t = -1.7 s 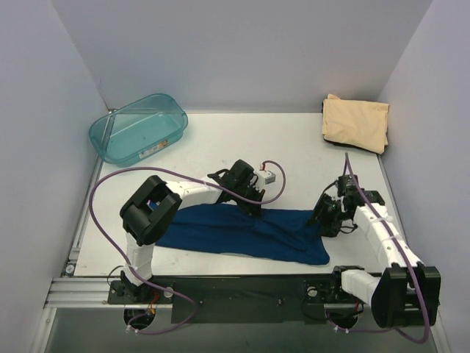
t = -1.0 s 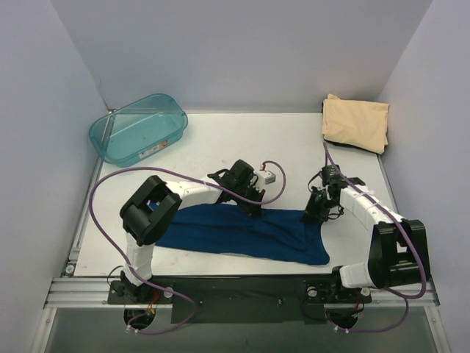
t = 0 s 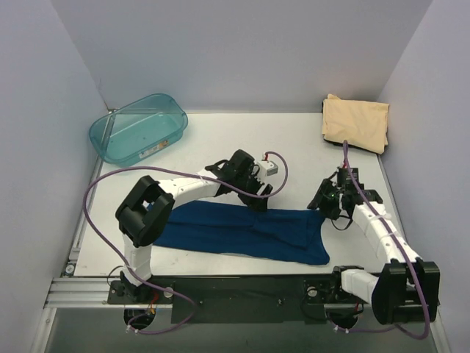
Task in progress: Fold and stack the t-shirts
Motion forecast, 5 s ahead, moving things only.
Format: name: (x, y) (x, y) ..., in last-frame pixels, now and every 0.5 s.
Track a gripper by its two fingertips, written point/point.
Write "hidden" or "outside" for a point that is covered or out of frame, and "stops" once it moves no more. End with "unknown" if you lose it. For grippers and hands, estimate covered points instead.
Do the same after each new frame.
robot's left gripper: (257, 199)/(266, 210) (261, 224)/(263, 226) (259, 226)/(261, 231) (279, 211)/(280, 214) (274, 211)/(276, 214) (272, 202)/(276, 208) (264, 216)/(267, 219) (267, 204)/(270, 208) (260, 225)/(261, 227) (263, 214)/(266, 221) (202, 181)/(205, 185)
robot's right gripper: (309, 207)/(318, 213) (298, 224)/(300, 225) (303, 222)/(304, 224) (296, 222)/(298, 223) (303, 242)/(304, 244) (301, 208)/(302, 209) (305, 214)/(307, 216) (310, 197)/(312, 199) (302, 236)/(303, 237) (310, 218)/(312, 219) (315, 242)/(317, 244)

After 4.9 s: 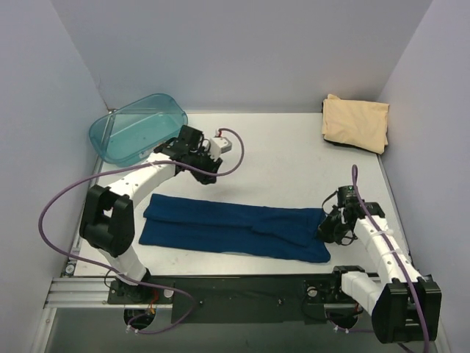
blue printed t-shirt: (235, 229) (237, 212) (241, 199) (242, 197) (245, 194) (251, 189) (254, 185) (256, 182) (257, 182) (267, 191) (268, 192)
robot's left gripper: (213, 178)/(217, 182) (173, 185)/(177, 188) (168, 203)/(172, 207) (181, 214)/(184, 218) (182, 219)/(186, 226) (188, 228)/(193, 238) (195, 224)/(195, 239) (206, 238)/(201, 256) (211, 238)/(206, 256) (235, 255)/(223, 273) (241, 252)/(230, 265)
robot's right gripper: (315, 237)/(317, 239) (310, 223)/(311, 224) (293, 143)/(295, 144) (307, 151)/(314, 157) (303, 154)/(304, 156) (289, 116)/(295, 129) (271, 119)/(287, 135) (258, 238)/(275, 247) (257, 242)/(259, 244) (280, 254)/(286, 259) (282, 261)/(288, 265)

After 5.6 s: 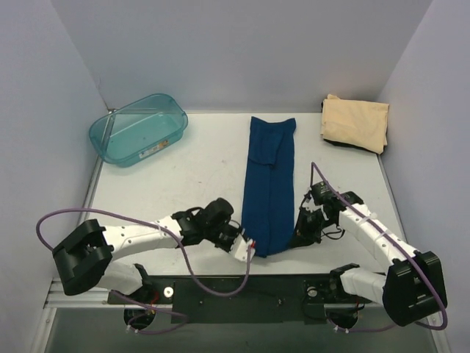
blue printed t-shirt: (269, 188) (271, 167) (273, 163) stops
robot's left gripper: (244, 243)/(244, 243) (253, 179)/(253, 179) (249, 166)/(249, 166) (254, 160)/(254, 160) (248, 143)/(253, 152) (266, 164)/(267, 165) (257, 157)/(259, 159) (268, 182)/(268, 182) (256, 197)/(256, 199) (262, 191)/(260, 205) (256, 203)/(256, 203)
robot's right gripper: (288, 245)/(290, 246) (293, 189)/(295, 190) (293, 172)/(295, 173) (293, 169)/(295, 171) (302, 153)/(309, 158) (294, 167)/(296, 168) (292, 168)/(294, 169) (294, 188)/(296, 189) (294, 202)/(296, 203) (298, 200)/(308, 208) (298, 204)/(299, 206)

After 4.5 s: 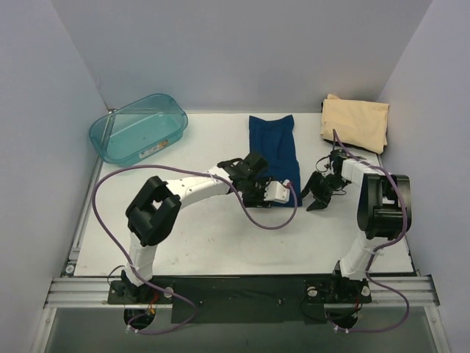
blue printed t-shirt: (275, 162) (275, 163) (272, 194) (252, 232) (253, 214) (252, 209) (249, 206) stops
robot's left gripper: (261, 193)/(259, 207) (256, 203)/(256, 203) (240, 227)/(240, 227) (230, 219)/(230, 219) (232, 186)/(232, 186) (227, 187)/(227, 187) (212, 185)/(221, 191) (222, 186)/(225, 188) (226, 206)/(228, 207) (224, 180)/(234, 187) (220, 198)/(235, 201)
robot's right gripper: (297, 201)/(307, 209) (298, 204)/(299, 206) (290, 238)/(292, 239) (288, 228)/(290, 229) (283, 187)/(285, 189) (275, 174)/(284, 179) (272, 196)/(286, 200) (269, 189)/(271, 190) (260, 228)/(261, 229) (275, 187)/(285, 192) (269, 203)/(283, 211)

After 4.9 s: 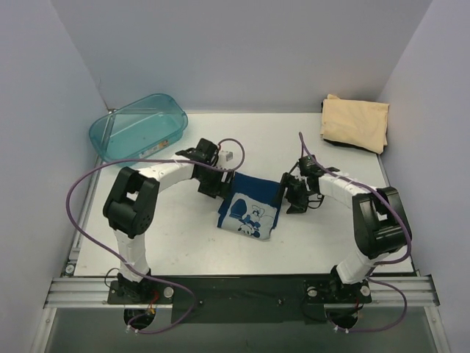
blue printed t-shirt: (250, 206) (248, 203) (247, 202) (254, 195) (278, 172) (302, 147) (323, 123) (339, 112) (353, 106) (353, 112) (355, 114)
robot's left gripper: (217, 196)/(231, 200) (227, 195)/(238, 196) (230, 197)/(233, 197) (227, 197)/(235, 198) (196, 161)/(213, 163) (189, 161)/(207, 164) (187, 161)/(206, 164) (187, 163)/(205, 166) (185, 165)/(203, 170) (188, 169)/(206, 178) (187, 170)/(205, 180)
robot's right gripper: (272, 204)/(286, 211) (259, 190)/(268, 198) (260, 192)/(269, 199) (260, 200)/(262, 201) (280, 168)/(282, 168) (311, 133)/(314, 132) (332, 105)/(335, 104) (346, 96)/(348, 95) (369, 94)/(372, 93) (362, 103)/(378, 100) (364, 93)/(392, 88)

